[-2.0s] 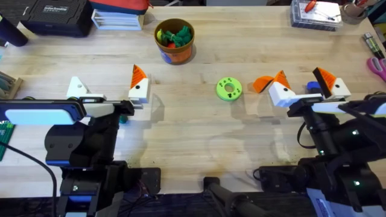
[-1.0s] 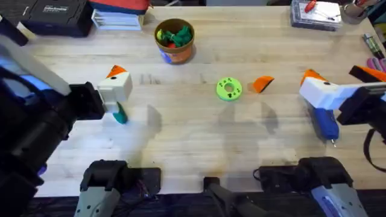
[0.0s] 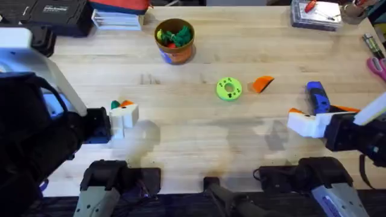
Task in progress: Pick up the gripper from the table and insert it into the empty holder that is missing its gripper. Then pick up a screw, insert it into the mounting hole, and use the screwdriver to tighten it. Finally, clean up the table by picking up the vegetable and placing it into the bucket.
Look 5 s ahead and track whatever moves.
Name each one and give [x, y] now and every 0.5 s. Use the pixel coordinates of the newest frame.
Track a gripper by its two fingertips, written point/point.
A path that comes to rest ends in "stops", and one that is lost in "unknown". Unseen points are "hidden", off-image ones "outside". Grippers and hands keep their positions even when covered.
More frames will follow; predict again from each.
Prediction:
left gripper: [41, 105]/[125, 100] [39, 64]/[119, 54] [87, 70]/[150, 69] [111, 74]/[167, 84] [129, 77]/[180, 98] [148, 80]/[193, 113] stops
right gripper: [291, 109]/[329, 107] [291, 109]/[329, 107] [291, 109]/[329, 107] [291, 109]/[330, 107] [292, 109]/[330, 107] [292, 109]/[330, 107] [295, 87]/[335, 84] [276, 85]/[303, 83] [261, 85]/[279, 87] [258, 84]/[268, 88] [260, 83]/[265, 87]

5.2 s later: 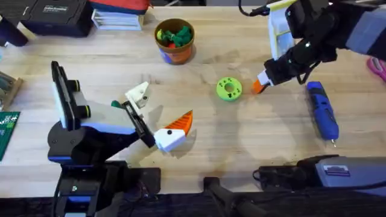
orange gripper finger piece: [261, 84] [269, 69] [229, 47] [175, 73] [166, 85] [160, 90] [155, 88] [150, 87] [147, 88] stops
left gripper: [147, 82]/[192, 110] [147, 82]/[192, 110] [147, 82]/[192, 110] [147, 81]/[192, 109] [146, 81]/[191, 108] [145, 81]/[190, 107] [142, 80]/[189, 105] [140, 79]/[186, 101] stops
right gripper: [261, 83]/[265, 86] [268, 68]/[272, 72] [228, 45]/[231, 50] [177, 69]/[180, 76] [169, 79]/[173, 86] [163, 84]/[167, 91] [158, 82]/[162, 89] [152, 81]/[156, 88] [147, 82]/[151, 89] [143, 83]/[147, 89] [142, 83]/[146, 89]

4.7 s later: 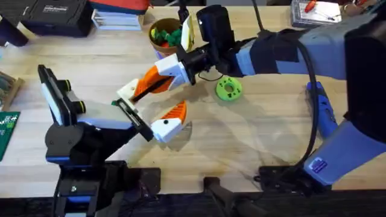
orange gripper finger piece: [144, 88] [144, 88] [146, 89] [150, 91] stops
left gripper: [138, 78]/[185, 99] [138, 78]/[184, 99] [153, 81]/[186, 101] [168, 84]/[190, 105] stops
right gripper: [143, 83]/[147, 89] [141, 83]/[146, 89] [142, 81]/[147, 89] [141, 78]/[156, 87] [148, 69]/[166, 82] [198, 70]/[223, 76] [221, 86]/[241, 87] [221, 96]/[238, 93] [223, 96]/[236, 93] [228, 95]/[232, 94] [229, 88]/[233, 87]

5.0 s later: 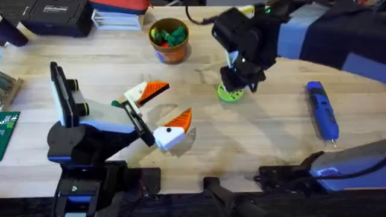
orange gripper finger piece: [151, 92] [152, 93] [157, 95] [159, 98] stops
left gripper: [169, 85]/[191, 107] [170, 86]/[192, 109] [176, 90]/[195, 118] [179, 93]/[197, 123] stops
right gripper: [229, 88]/[233, 87] [207, 67]/[211, 67] [167, 78]/[172, 78] [149, 94]/[153, 93] [149, 94]/[153, 93] [148, 94]/[153, 93] [147, 94]/[151, 94] [143, 92]/[147, 92] [144, 92]/[148, 91] [143, 94]/[151, 91] [139, 100]/[153, 88]

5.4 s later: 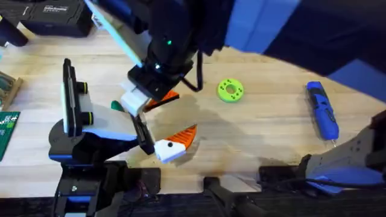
orange gripper finger piece: [160, 99] [160, 98] [160, 98] [164, 105] [168, 111] stops
small black screw: hidden hidden [148, 93] [151, 100] [154, 109] stops
blue electric screwdriver: [323, 112] [323, 112] [323, 112] [323, 112] [323, 112] [323, 112] [323, 112] [323, 112] [322, 111] [321, 108] [320, 104]
left gripper: [179, 95]/[197, 124] [180, 95]/[197, 125] [180, 95]/[197, 125] [183, 102]/[192, 116] [186, 106]/[187, 108] [186, 106]/[187, 107] stops
right gripper: [135, 104]/[156, 86] [146, 99]/[169, 77] [178, 104]/[203, 80] [204, 119]/[228, 84] [203, 126]/[226, 87] [220, 102]/[247, 75] [286, 75]/[314, 63] [322, 73]/[352, 71] [308, 93]/[339, 95] [309, 92]/[335, 95] [310, 91]/[332, 94]

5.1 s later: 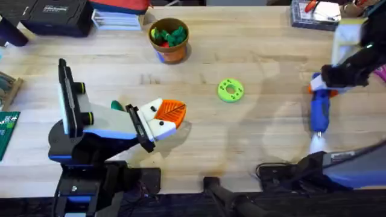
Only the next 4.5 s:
blue electric screwdriver: [320, 104] [346, 64] [278, 14] [190, 15] [154, 29] [147, 35] [145, 41] [142, 46] [143, 35] [139, 37]
right gripper: [311, 90]/[331, 94] [347, 42]/[363, 48] [277, 7]/[291, 8] [183, 0]/[193, 0] [133, 6]/[146, 0] [123, 17]/[137, 7] [121, 29]/[136, 15] [119, 40]/[134, 23] [117, 27]/[132, 10] [114, 30]/[129, 12]

